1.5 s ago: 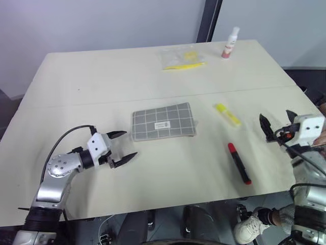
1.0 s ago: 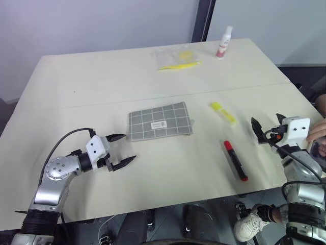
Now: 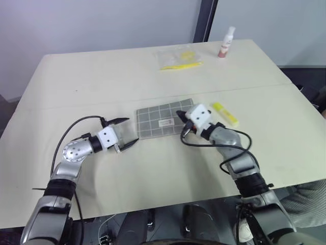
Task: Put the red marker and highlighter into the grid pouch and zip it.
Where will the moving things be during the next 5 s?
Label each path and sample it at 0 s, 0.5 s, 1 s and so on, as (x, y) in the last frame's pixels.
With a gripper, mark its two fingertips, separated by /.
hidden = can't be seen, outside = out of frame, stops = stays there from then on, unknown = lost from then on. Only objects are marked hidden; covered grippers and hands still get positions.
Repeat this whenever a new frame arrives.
gray grid pouch: (166, 119) (165, 118) (165, 116) (163, 115) (167, 107) (167, 109) (173, 116) (178, 114) (170, 115) (170, 112) (168, 114)
left gripper: (129, 118)/(139, 138) (137, 119)/(143, 134) (144, 120)/(146, 129) (148, 121)/(147, 126) (147, 115)/(148, 119) (146, 118)/(147, 121) (155, 126)/(155, 130) (159, 126)/(159, 130) (152, 122)/(153, 126) (153, 118)/(153, 122) (151, 121)/(151, 125)
right gripper: (176, 112)/(179, 110) (177, 116)/(182, 111) (177, 121)/(185, 112) (179, 125)/(196, 108) (180, 123)/(198, 112) (185, 118)/(187, 116) (169, 132)/(171, 129) (149, 132)/(151, 130) (176, 144)/(191, 127) (231, 115)/(247, 112) (220, 120)/(237, 114)

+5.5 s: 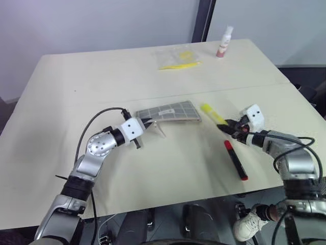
gray grid pouch: (169, 113) (171, 111) (171, 115) (177, 120) (179, 117) (174, 124) (176, 124) (178, 125) (180, 126) (186, 126) (185, 129)
yellow highlighter: (214, 115) (199, 133) (203, 130) (182, 128) hidden hidden hidden hidden hidden hidden hidden
red and black marker: (236, 161) (236, 161) (236, 161) (236, 161) (237, 161) (239, 162) (239, 162) (211, 159) (206, 143) hidden (188, 133)
left gripper: (152, 118)/(152, 122) (154, 116)/(154, 120) (155, 121)/(155, 126) (164, 125)/(163, 129) (163, 125)/(162, 129) (157, 129)/(156, 133) (160, 129)/(159, 133) (161, 129)/(160, 133) (164, 128)/(163, 132) (173, 130)/(172, 135) (172, 131)/(171, 135)
right gripper: (216, 125)/(225, 120) (205, 142)/(210, 133) (207, 138)/(213, 131) (181, 133)/(186, 128) (180, 141)/(194, 124) (215, 163)/(233, 148) (226, 175)/(246, 166) (212, 165)/(218, 159) (209, 150)/(214, 145) (183, 134)/(189, 130) (183, 144)/(197, 128)

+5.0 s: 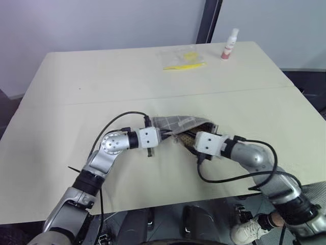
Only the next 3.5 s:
gray grid pouch: (185, 129) (191, 126) (194, 126) (194, 126) (192, 125) (185, 125) (182, 126) (182, 126)
left gripper: (172, 131)/(171, 135) (175, 123)/(174, 128) (178, 125)/(177, 129) (179, 126)/(178, 130) (176, 125)/(174, 130) (167, 124)/(166, 129) (144, 115)/(150, 133) (126, 115)/(138, 134)
right gripper: (183, 144)/(197, 128) (182, 158)/(195, 146) (169, 141)/(182, 132) (170, 138)/(178, 131) (179, 135)/(182, 133) (206, 144)/(208, 142) (216, 156)/(226, 143) (226, 162)/(238, 142)

